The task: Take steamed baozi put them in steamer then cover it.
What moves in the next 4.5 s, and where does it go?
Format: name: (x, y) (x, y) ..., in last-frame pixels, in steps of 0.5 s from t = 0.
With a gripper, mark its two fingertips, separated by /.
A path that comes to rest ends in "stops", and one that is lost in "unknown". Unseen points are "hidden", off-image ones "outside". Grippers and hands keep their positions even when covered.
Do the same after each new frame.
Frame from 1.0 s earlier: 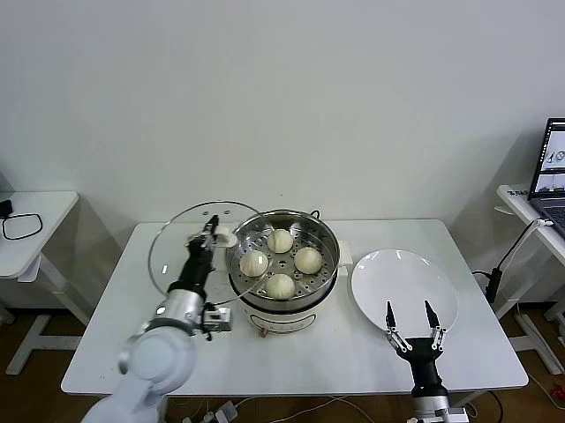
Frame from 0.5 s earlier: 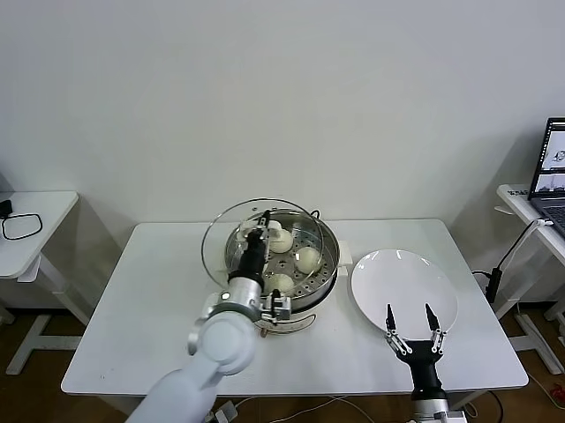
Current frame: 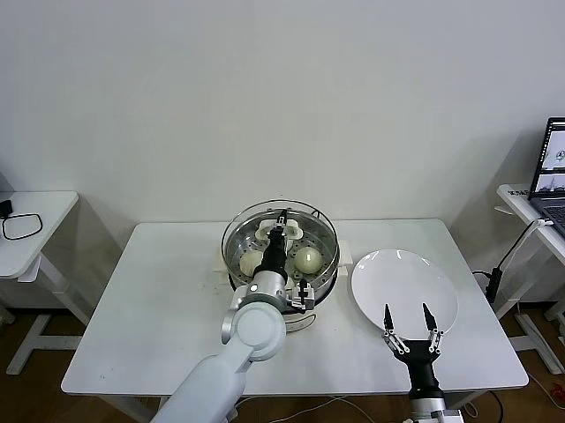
robot's left gripper: (285, 208)/(285, 212) (288, 209)/(288, 213) (290, 213)/(290, 217) (289, 216)/(289, 220) (290, 218)/(290, 222) (289, 218)/(289, 227) (278, 218)/(280, 240) (246, 215)/(270, 239) (187, 239)/(228, 251) (168, 256)/(210, 264)
robot's right gripper: (426, 305)/(389, 306) (424, 305)/(386, 306) (423, 305)/(385, 306) (422, 304)/(385, 305) (421, 304)/(384, 305) (420, 304)/(382, 306) (418, 304)/(381, 307) (419, 303)/(382, 305) (426, 293)/(388, 294) (424, 288)/(385, 288)

